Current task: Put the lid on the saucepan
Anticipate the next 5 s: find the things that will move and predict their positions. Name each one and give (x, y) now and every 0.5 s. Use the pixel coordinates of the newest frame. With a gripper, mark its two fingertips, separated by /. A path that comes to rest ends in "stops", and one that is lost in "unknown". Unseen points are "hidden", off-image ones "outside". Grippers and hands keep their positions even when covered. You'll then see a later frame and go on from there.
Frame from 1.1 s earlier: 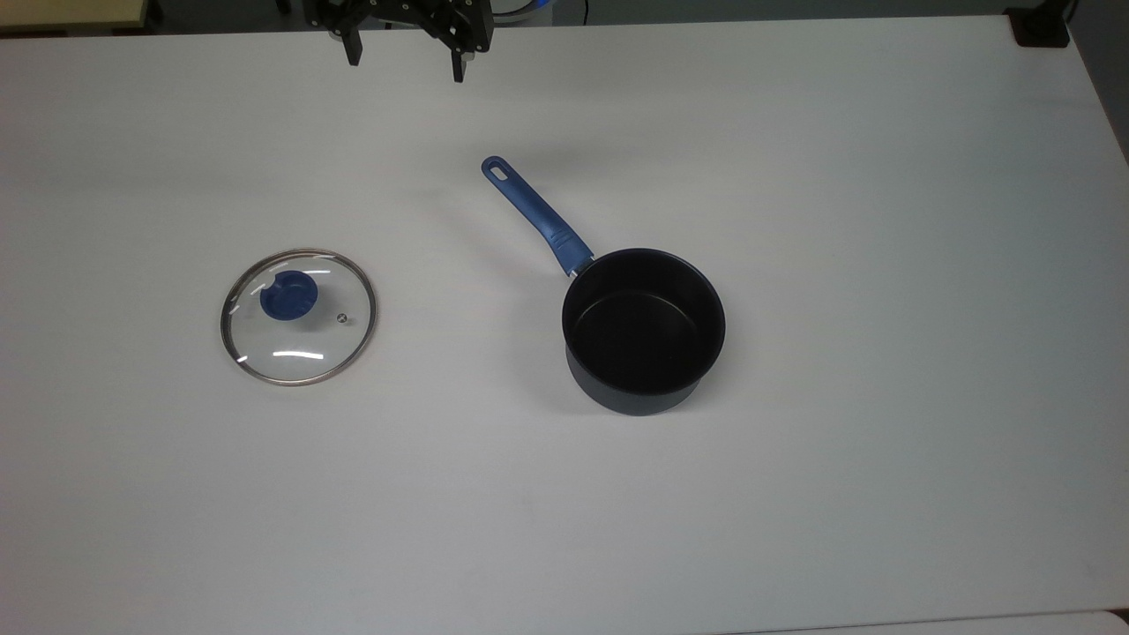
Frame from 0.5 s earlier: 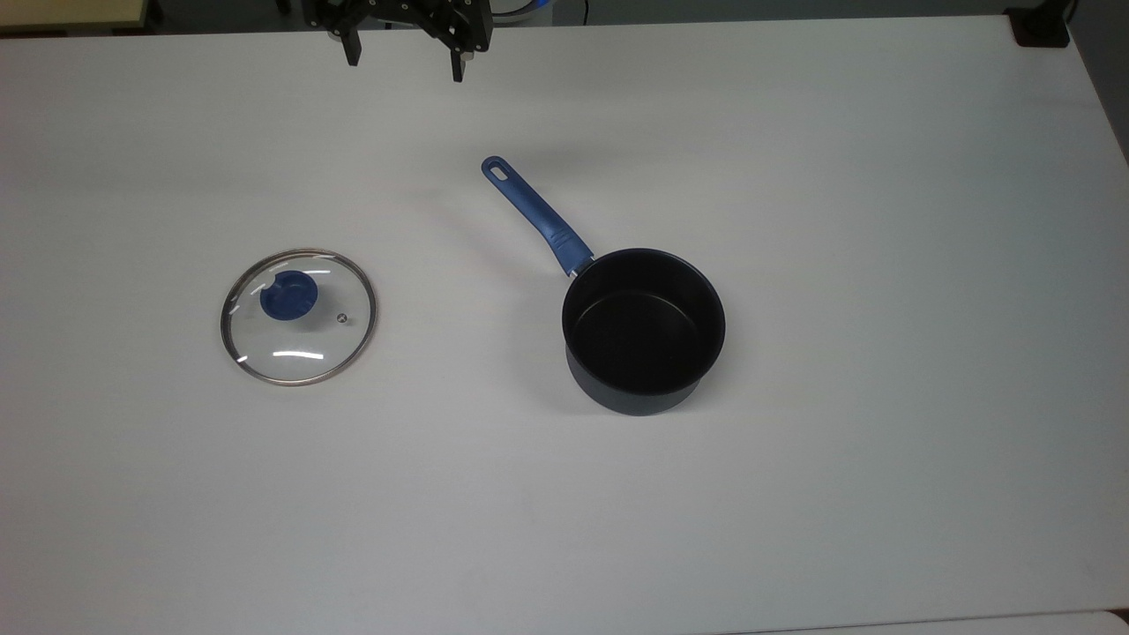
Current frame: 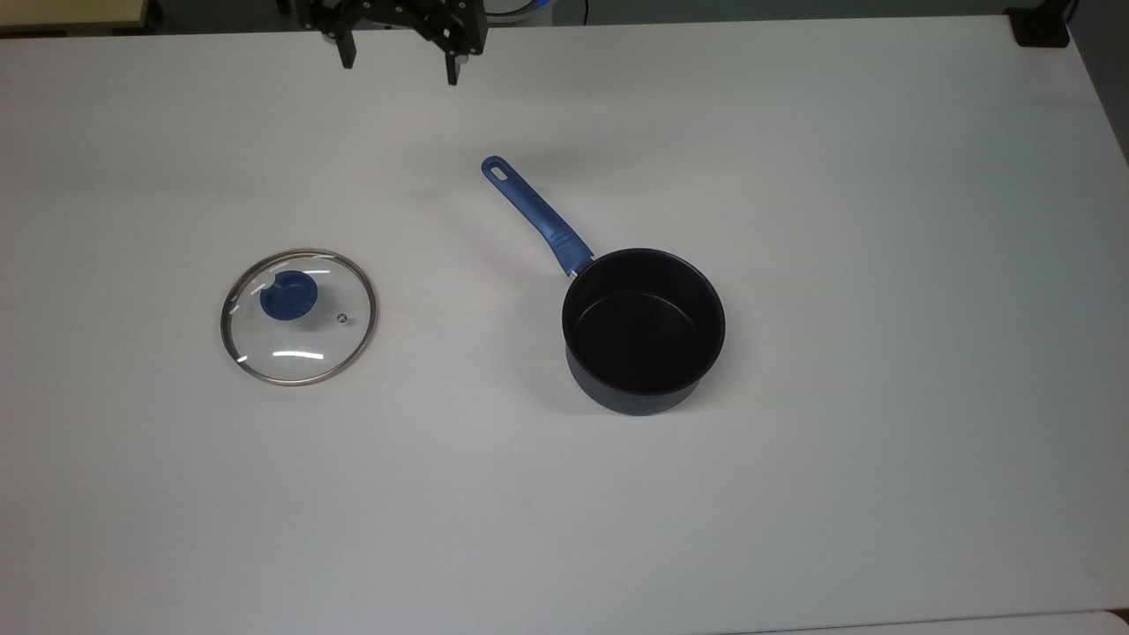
glass lid with blue knob: (298, 316) (298, 316) (298, 316) (298, 316) (298, 316) (298, 316) (297, 289) (414, 278) (568, 292) (637, 317) (637, 319)
black robot gripper: (348, 67)/(452, 83) (265, 179)/(361, 204) (240, 252)/(323, 283) (247, 298)/(318, 332) (250, 298)/(322, 329) (259, 292)/(317, 319) (258, 262)/(314, 288) (378, 250)/(441, 272) (538, 263)/(599, 282) (612, 291)/(672, 307) (602, 296)/(683, 314)

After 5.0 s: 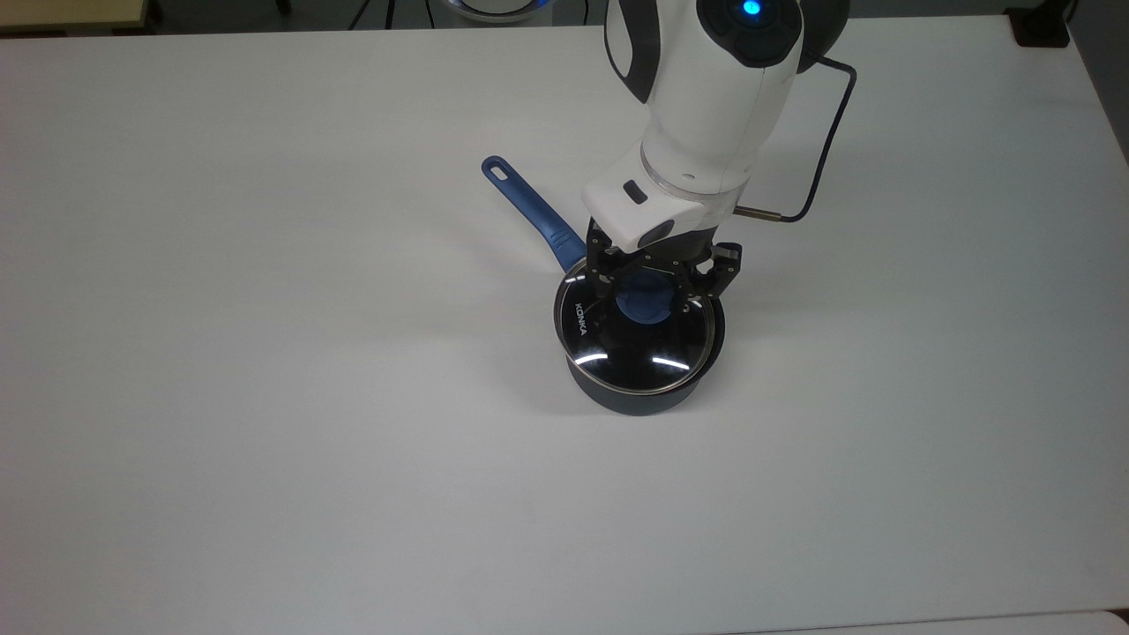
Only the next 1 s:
black robot gripper: (602, 296)/(683, 314) (607, 250)/(707, 268) (389, 116)/(496, 132)

